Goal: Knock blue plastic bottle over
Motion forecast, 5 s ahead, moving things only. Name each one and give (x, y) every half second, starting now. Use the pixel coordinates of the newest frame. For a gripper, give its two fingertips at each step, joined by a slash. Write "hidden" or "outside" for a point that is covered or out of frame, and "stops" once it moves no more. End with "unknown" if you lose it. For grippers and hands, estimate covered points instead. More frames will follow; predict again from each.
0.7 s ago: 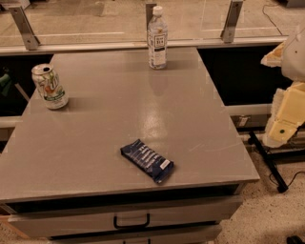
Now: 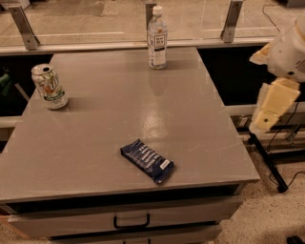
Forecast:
robot gripper with yellow fingers: (255, 130)/(251, 59) (228, 108)/(231, 52) (202, 87)/(211, 45) (183, 73)/(200, 41) (173, 64)/(195, 38) (165, 60)/(190, 35) (152, 60)/(178, 33) (150, 56)/(179, 25) (154, 51)/(184, 23) (142, 51)/(173, 27) (133, 51)/(160, 29)

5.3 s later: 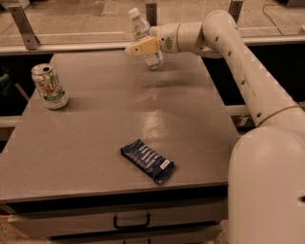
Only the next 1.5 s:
clear plastic bottle: (146, 40) (117, 58) (114, 64) (114, 65)
robot gripper with yellow fingers: (127, 51)/(151, 30) (116, 55)/(135, 35) (119, 55)/(137, 35) (124, 54)/(142, 33)

